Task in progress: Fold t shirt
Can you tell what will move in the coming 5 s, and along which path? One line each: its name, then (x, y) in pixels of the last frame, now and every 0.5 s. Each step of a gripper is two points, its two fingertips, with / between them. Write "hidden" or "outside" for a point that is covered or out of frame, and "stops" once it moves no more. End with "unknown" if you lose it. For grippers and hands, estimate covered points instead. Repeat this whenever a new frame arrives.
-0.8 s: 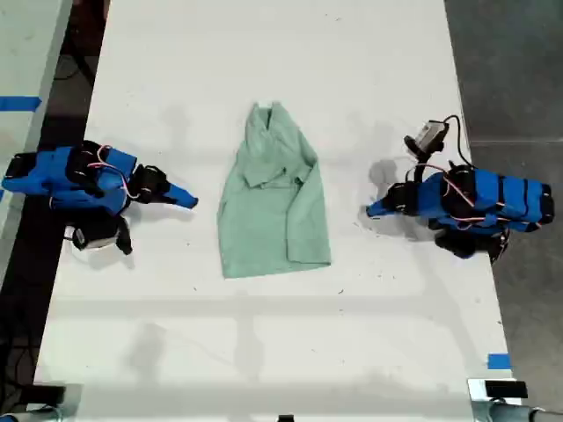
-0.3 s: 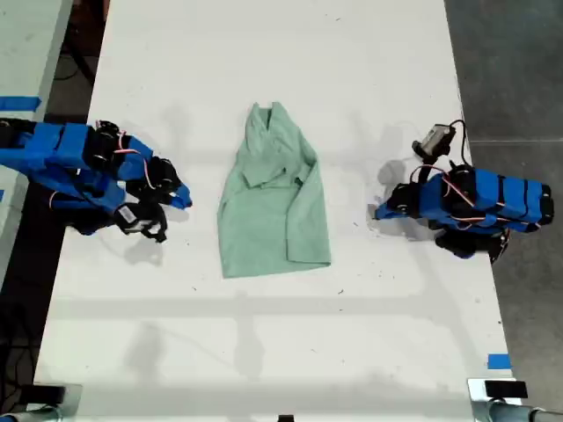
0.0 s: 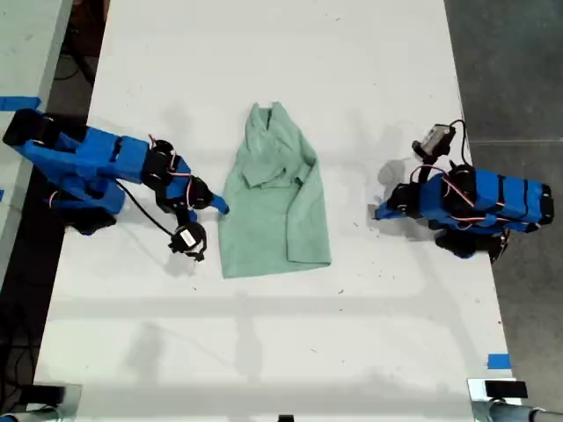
green t-shirt: (274, 201) (266, 204) (262, 205) (269, 204) stops
robot's left gripper: (202, 219)/(221, 214) (225, 235)/(232, 234) (224, 224)/(224, 224) (273, 232)/(290, 232) (267, 198)/(285, 197) (213, 167)/(214, 167) (188, 201)/(188, 201) stops

